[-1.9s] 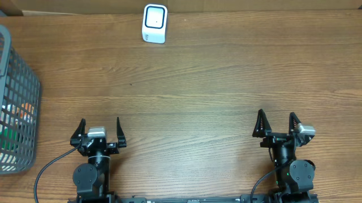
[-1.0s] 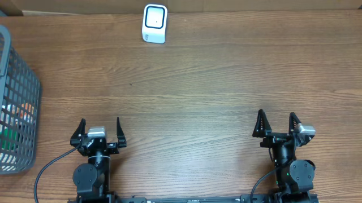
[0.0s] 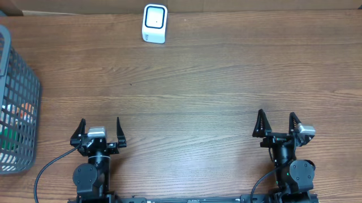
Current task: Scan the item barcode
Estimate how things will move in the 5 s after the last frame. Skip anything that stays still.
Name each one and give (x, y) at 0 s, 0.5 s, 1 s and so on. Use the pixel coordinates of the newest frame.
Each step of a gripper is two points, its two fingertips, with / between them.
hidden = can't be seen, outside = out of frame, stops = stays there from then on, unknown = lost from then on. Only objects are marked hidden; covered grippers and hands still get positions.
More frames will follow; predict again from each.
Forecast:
robot's left gripper: (85, 120)/(116, 118) (81, 121)/(113, 118) (84, 121)/(117, 120) (77, 93)/(112, 95) (93, 61)/(124, 63) (59, 52)/(91, 43) outside outside outside/(4, 123) (2, 155)/(14, 129) (13, 152)/(21, 136)

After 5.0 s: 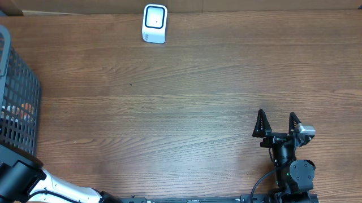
green-lidded jar: hidden hidden (34, 31) (141, 57) (194, 88) (199, 95) stops
robot's left gripper: (13, 152)/(21, 136) outside outside/(4, 41) (145, 58)/(164, 56) (192, 93)/(207, 95) (187, 94)/(212, 96) (169, 48)/(199, 46) outside/(31, 9) outside outside outside

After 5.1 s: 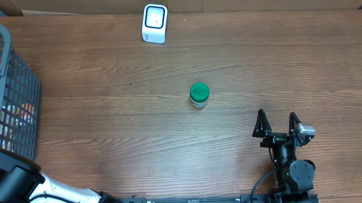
teal wipes packet: hidden hidden hidden hidden (58, 32) (122, 58) (148, 88) (163, 100) (165, 103) (168, 105) (172, 108)
robot's left gripper: outside outside outside outside (68, 40)/(70, 39) (123, 66)/(125, 66) (153, 96)/(155, 96) (162, 106)/(164, 105) (164, 102)/(166, 102) (159, 101)/(173, 101) (171, 100)/(171, 100)

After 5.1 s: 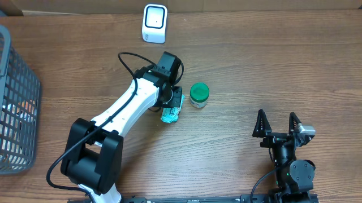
robot's left gripper: (171, 102)/(171, 102) (171, 110)/(171, 110) (153, 102)/(153, 102) (157, 95)/(157, 95) (172, 102)/(172, 102) (173, 109)/(173, 109) (172, 114)/(172, 114) (168, 94)/(169, 94) (113, 42)/(128, 41) outside outside

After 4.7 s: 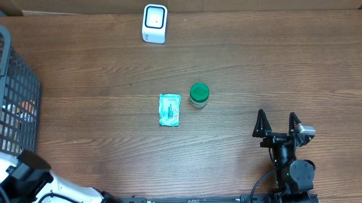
beige and brown snack pouch: (7, 134) (7, 134) (7, 134) (7, 134) (6, 134) (4, 135) (1, 136) hidden hidden (60, 47) (104, 82)
robot's left gripper: outside outside outside/(5, 124) (4, 146)/(20, 131) outside/(18, 134) outside/(14, 139) (5, 150)/(5, 150) outside outside (75, 63)/(75, 63) (140, 101)/(140, 101)

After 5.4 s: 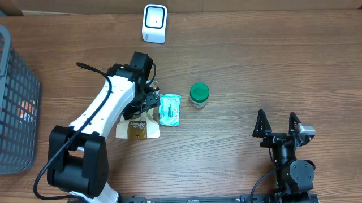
small orange packet: (26, 111) (26, 111) (26, 111) (26, 111) (26, 111) (26, 111) (26, 111) (27, 112) (27, 113) (9, 104) (31, 75)
robot's left gripper: (133, 115)/(152, 106) (119, 88)/(144, 76) (36, 49)/(71, 31) outside outside outside outside/(13, 103) (16, 125)/(28, 108) (25, 117)/(25, 116) outside (27, 77)/(27, 77)

